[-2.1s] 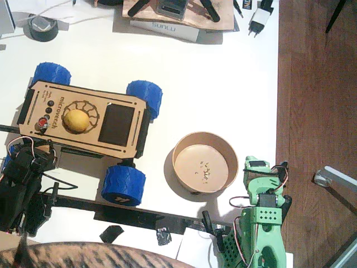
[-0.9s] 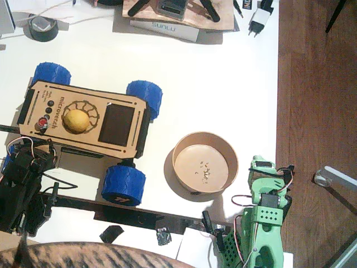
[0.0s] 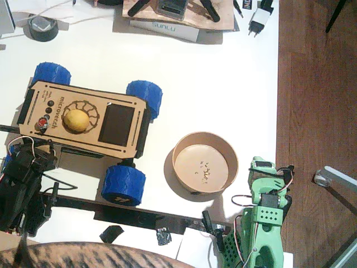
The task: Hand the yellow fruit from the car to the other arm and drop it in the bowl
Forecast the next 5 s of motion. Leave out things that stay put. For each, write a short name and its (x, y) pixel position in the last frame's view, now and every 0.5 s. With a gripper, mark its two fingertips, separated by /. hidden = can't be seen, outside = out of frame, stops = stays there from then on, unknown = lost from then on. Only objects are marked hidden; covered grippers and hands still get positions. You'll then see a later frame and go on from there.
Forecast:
left gripper: (50, 143)/(49, 140) (52, 134)/(51, 130) (49, 122)/(48, 115) (47, 109)/(45, 100) (43, 100)/(41, 88) (47, 101)/(46, 82) (55, 107)/(57, 85) (64, 116)/(67, 90) (67, 122)/(66, 86) (71, 126)/(73, 92) (74, 129)/(78, 100)

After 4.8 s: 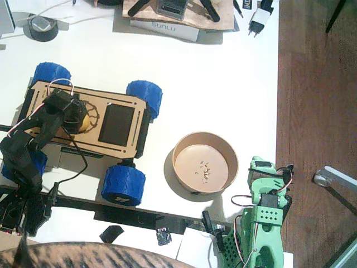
yellow fruit: (77, 121) (78, 121) (79, 118) (95, 134) (110, 154) (122, 171) (128, 175) (132, 176) stops
left gripper: (74, 129)/(78, 97) (74, 128)/(79, 108) (75, 126)/(80, 106) (90, 141)/(95, 124) (106, 161)/(109, 144) (119, 178)/(120, 161) (128, 182)/(127, 165) (132, 184)/(131, 166) stops
right gripper: (255, 157)/(257, 159) (255, 157)/(257, 159) (255, 157)/(257, 159) (251, 158)/(253, 159) (241, 157)/(243, 159) (221, 160)/(223, 161) (195, 174)/(197, 173) (174, 192)/(176, 190) (161, 191)/(163, 189) (145, 180)/(147, 178) (143, 182)/(151, 176)

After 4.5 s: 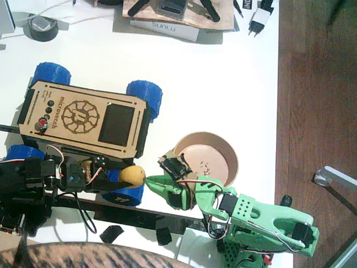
yellow fruit: (132, 176) (131, 176) (131, 175) (131, 174) (131, 173) (126, 168) (123, 166) (124, 166) (126, 167) (129, 173) (129, 173)
left gripper: (132, 184)/(131, 166) (132, 184)/(131, 166) (133, 183)/(131, 165) (133, 182)/(130, 164) (132, 180)/(129, 162) (128, 176)/(124, 159) (126, 174)/(121, 158) (127, 174)/(122, 157) (129, 175)/(124, 158) (130, 181)/(127, 164) (130, 181)/(127, 164)
right gripper: (145, 180)/(147, 178) (143, 182)/(151, 176) (141, 184)/(154, 174) (141, 183)/(159, 170) (143, 176)/(160, 164) (138, 170)/(155, 159) (134, 168)/(151, 158) (135, 167)/(152, 157) (138, 169)/(155, 157) (137, 181)/(153, 168) (131, 182)/(147, 168)

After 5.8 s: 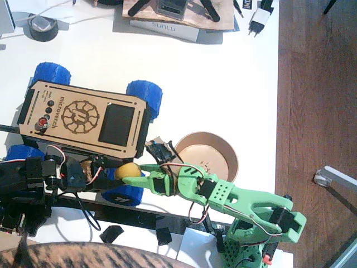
yellow fruit: (128, 173) (127, 172) (130, 170) (143, 165) (190, 145) (210, 138) (210, 140) (207, 145) (205, 145) (205, 149) (204, 157)
left gripper: (129, 181)/(126, 164) (128, 180)/(125, 162) (130, 180)/(126, 160) (131, 181)/(126, 154) (131, 181)/(116, 139) (128, 182)/(115, 140) (114, 183)/(103, 142) (92, 177)/(74, 141) (87, 177)/(72, 142) (81, 170)/(70, 135) (76, 166)/(66, 131)
right gripper: (123, 180)/(138, 167) (122, 176)/(136, 167) (127, 175)/(138, 167) (140, 169)/(150, 163) (187, 146)/(197, 146) (209, 133)/(215, 141) (212, 133)/(215, 144) (210, 138)/(212, 151) (208, 138)/(210, 150) (209, 138)/(211, 152) (211, 133)/(211, 154)

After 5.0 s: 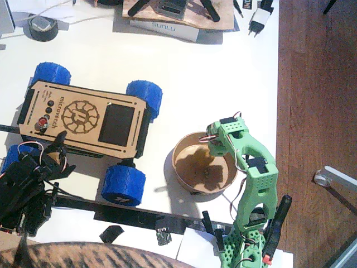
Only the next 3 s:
yellow fruit: (204, 157) (205, 151) stops
left gripper: (76, 166)/(66, 131) (63, 155)/(48, 121) (54, 149)/(42, 119) (48, 146)/(41, 119) (47, 145)/(41, 124) (45, 143)/(42, 132) (45, 143)/(42, 132)
right gripper: (211, 133)/(211, 154) (210, 134)/(213, 154) (228, 139)/(231, 154) (245, 145)/(249, 154) (246, 152)/(249, 156) (245, 158)/(247, 160) (244, 162)/(246, 163)

